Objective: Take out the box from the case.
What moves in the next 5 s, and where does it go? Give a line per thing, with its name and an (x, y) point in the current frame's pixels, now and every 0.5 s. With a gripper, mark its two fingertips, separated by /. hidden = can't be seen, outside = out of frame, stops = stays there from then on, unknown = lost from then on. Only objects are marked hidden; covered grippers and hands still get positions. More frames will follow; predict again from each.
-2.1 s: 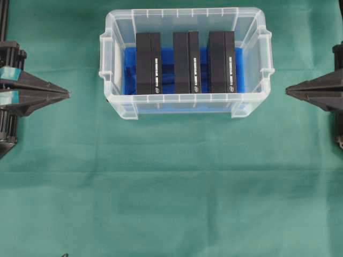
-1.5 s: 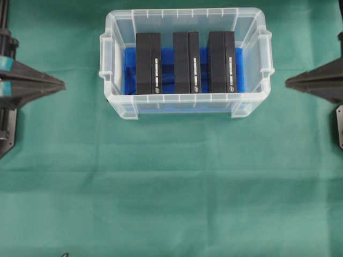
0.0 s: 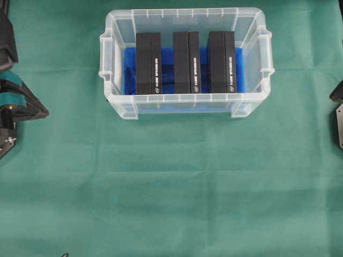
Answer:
robot's left gripper: (45, 110)/(45, 110) (31, 110)/(31, 110) (36, 103)/(36, 104) (33, 62)/(35, 62) (30, 42)/(34, 43) (15, 41)/(51, 46) stops
robot's right gripper: (335, 98)/(336, 96) (334, 97)/(336, 96) (338, 87)/(341, 87) (342, 51)/outside (340, 35)/(342, 35) (329, 35)/(339, 35) (313, 34)/outside (311, 36)/outside (306, 36)/outside (265, 38)/(307, 40) (211, 38)/(253, 38)

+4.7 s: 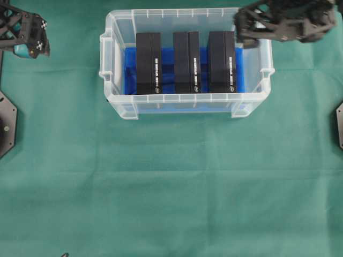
robot's left gripper: (13, 41)/(50, 45) (13, 41)/(50, 45) (7, 43)/(44, 48) (6, 43)/(43, 48) stops
robot's right gripper: (245, 37)/(287, 38) (188, 39)/(230, 39) (164, 38)/(205, 38) (165, 38)/(206, 38) (165, 38)/(206, 38) (164, 42)/(205, 42) (164, 43)/(205, 43) (171, 52)/(210, 50) (170, 55)/(208, 54) (170, 60)/(206, 58) (170, 64)/(205, 63)

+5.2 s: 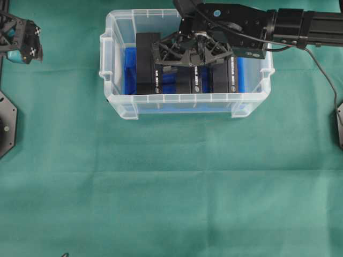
black box with white lettering: (188, 65) (189, 65) (190, 64) (192, 57) (196, 46) (198, 39) (198, 37) (198, 37) (198, 38) (193, 55) (193, 98)
robot's right gripper: (172, 64)/(203, 64) (174, 66)/(200, 67) (174, 62)/(201, 62) (175, 52)/(204, 52) (179, 37)/(210, 37) (180, 28)/(213, 28) (180, 26)/(213, 27) (180, 26)/(213, 27) (180, 26)/(213, 27) (175, 41)/(208, 42) (174, 83)/(208, 83)

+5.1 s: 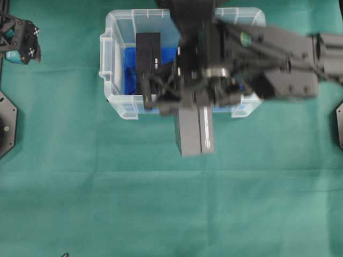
black box with white lettering: (193, 108) (197, 157) (199, 171) (198, 172) (196, 175) (196, 176) (194, 174) (193, 176) (191, 172) (190, 168) (190, 168)
robot's right gripper: (174, 96)/(209, 96) (180, 152)/(216, 152) (181, 158)/(217, 159) (179, 162)/(212, 162) (181, 166)/(211, 167) (185, 168)/(213, 168) (181, 168)/(208, 168) (181, 169)/(208, 170) (177, 167)/(215, 167) (178, 165)/(216, 166) (180, 136)/(224, 138)

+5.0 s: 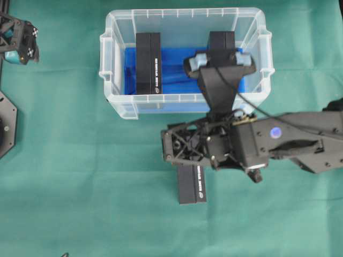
robot's left gripper: (2, 47)/(39, 52) (1, 47)/(38, 52) outside/(31, 53) outside/(29, 53) outside/(30, 53) outside/(31, 53) outside/(31, 54) outside/(31, 54) outside/(32, 54) (43, 46)/(80, 50) (92, 46)/(131, 50)
robot's right gripper: (180, 136)/(224, 138) (181, 134)/(226, 134) (217, 133)/(260, 131) (286, 131)/(328, 129) (293, 125)/(334, 122) (299, 81)/(340, 80) (312, 49)/outside stops

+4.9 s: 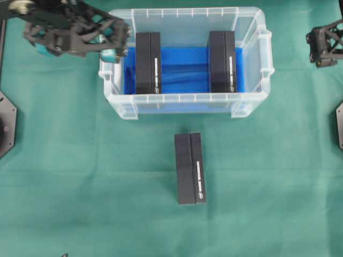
robot's left gripper: (84, 47)/(123, 52) (124, 40)/(164, 44) (122, 41)/(163, 46) (124, 40)/(164, 45) (125, 41)/(165, 46) (124, 44)/(163, 49) (126, 54)/(164, 57) (131, 59)/(166, 63) (134, 62)/(168, 64) (134, 62)/(168, 64) (138, 63)/(161, 64)

